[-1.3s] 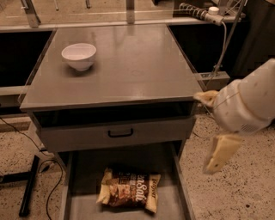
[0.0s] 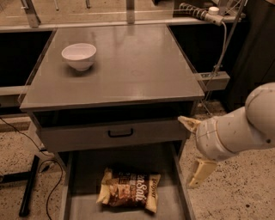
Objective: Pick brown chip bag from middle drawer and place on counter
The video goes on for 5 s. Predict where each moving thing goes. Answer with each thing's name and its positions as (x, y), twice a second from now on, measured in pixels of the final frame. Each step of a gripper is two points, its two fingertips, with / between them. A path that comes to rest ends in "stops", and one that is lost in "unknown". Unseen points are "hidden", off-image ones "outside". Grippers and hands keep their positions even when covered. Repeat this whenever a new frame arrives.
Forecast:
robot gripper: (178, 118)/(190, 186) (175, 130)/(179, 190) (173, 136)/(176, 193) (169, 143)/(172, 197) (161, 155)/(162, 206) (155, 164)/(155, 212) (151, 166)/(151, 214) (144, 167)/(145, 212) (140, 170)/(142, 208) (137, 176)/(139, 204) (136, 179)/(138, 200)

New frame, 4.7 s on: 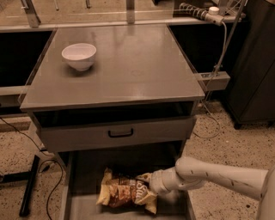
brown chip bag: (128, 191) (128, 191) (128, 191) (128, 191) (128, 189) (131, 186) (144, 174) (159, 142) (165, 129) (165, 116) (161, 82)
robot gripper: (136, 177)/(138, 203) (136, 180)/(137, 199) (135, 183)/(136, 195) (135, 185)/(136, 192) (135, 183)/(135, 191) (140, 181)/(141, 188) (152, 170)/(153, 176) (169, 136)/(170, 143) (176, 123)/(177, 131) (176, 110)/(177, 118) (172, 73)/(174, 83)

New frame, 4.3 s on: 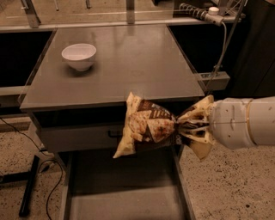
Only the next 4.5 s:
brown chip bag: (166, 127) (162, 93) (157, 61) (150, 46) (149, 40) (145, 50) (144, 56) stops
robot gripper: (177, 122)/(178, 130) (173, 85)/(175, 95) (167, 51)/(169, 61) (160, 35)/(161, 44) (159, 29)/(159, 38) (156, 40)/(155, 48) (154, 46)/(153, 55) (153, 49)/(152, 57) (153, 46)/(151, 62) (152, 43)/(150, 67)

